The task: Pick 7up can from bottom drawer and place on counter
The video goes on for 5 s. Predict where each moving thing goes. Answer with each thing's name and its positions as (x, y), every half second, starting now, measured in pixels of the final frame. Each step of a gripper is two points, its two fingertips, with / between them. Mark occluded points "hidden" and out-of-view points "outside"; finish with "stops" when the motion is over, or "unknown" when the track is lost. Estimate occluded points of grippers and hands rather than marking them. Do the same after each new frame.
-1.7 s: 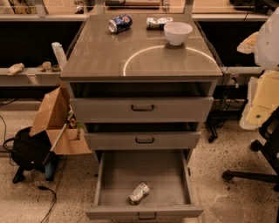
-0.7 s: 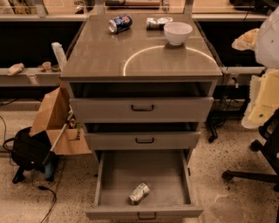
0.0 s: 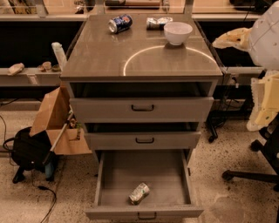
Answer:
robot gripper: (213, 45)/(248, 128) (206, 45)/(249, 129) (199, 46)/(249, 130) (191, 47)/(247, 131) (182, 54)/(239, 133) (174, 60)/(227, 134) (168, 69)/(216, 138) (162, 80)/(206, 144) (158, 90)/(198, 150) (155, 98)/(190, 157) (152, 103)/(185, 160)

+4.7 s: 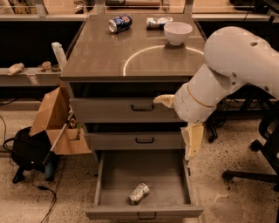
robot gripper: (154, 101)/(187, 159) (152, 104)/(185, 161) (150, 108)/(182, 163) (147, 112)/(178, 165) (143, 118)/(171, 168) (141, 122)/(168, 170) (141, 127)/(165, 172) (142, 131)/(164, 176) (140, 134)/(161, 178) (139, 135)/(156, 178) (140, 137)/(155, 177)

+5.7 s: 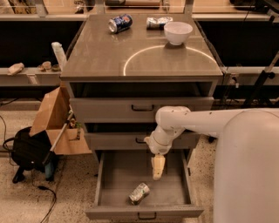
robot gripper: (144, 140)/(156, 179) (145, 140)/(156, 180) (146, 142)/(156, 182) (146, 145)/(155, 185) (145, 148)/(156, 187) (144, 152)/(157, 189) (143, 155)/(157, 191) (141, 157)/(158, 192) (139, 160)/(159, 193) (137, 162)/(159, 195) (135, 164)/(156, 198)

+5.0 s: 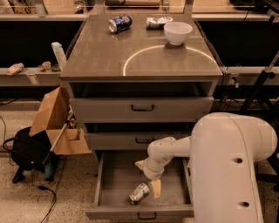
robot gripper: (135, 164)/(156, 198) (134, 164)/(154, 198) (134, 164)/(153, 199) (135, 165)/(153, 200) (136, 166)/(152, 201) (137, 168)/(152, 202) (136, 169)/(151, 201) (134, 173)/(149, 203) (133, 173)/(148, 203) (134, 176)/(148, 204) (135, 180)/(146, 203)

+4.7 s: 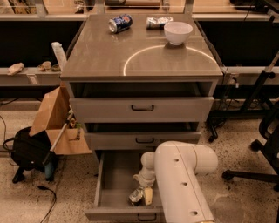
silver-green 7up can: (138, 195) (138, 195) (138, 196) (137, 196) (137, 196) (138, 196) (139, 194) (140, 192) (141, 187) (142, 183) (141, 182)
robot gripper: (134, 176)/(148, 205) (135, 181)/(146, 202) (136, 186)/(143, 199) (137, 188)/(143, 199) (137, 188)/(143, 200) (138, 188)/(144, 200) (138, 186)/(145, 199) (138, 183)/(147, 195) (138, 178)/(149, 189) (139, 174)/(150, 186) (138, 172)/(150, 184)

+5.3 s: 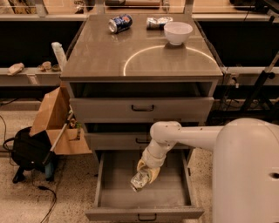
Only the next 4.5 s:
silver-green 7up can: (141, 180) (138, 174) (135, 169) (134, 166) (134, 165) (138, 155) (142, 144) (145, 130) (146, 121) (146, 116)
robot gripper: (138, 171)/(150, 183) (136, 165)/(146, 178) (133, 160)/(143, 174) (133, 157)/(143, 171) (133, 156)/(143, 171) (138, 145)/(147, 160) (143, 134)/(152, 150) (146, 121)/(155, 138) (147, 111)/(157, 128) (147, 106)/(157, 123)

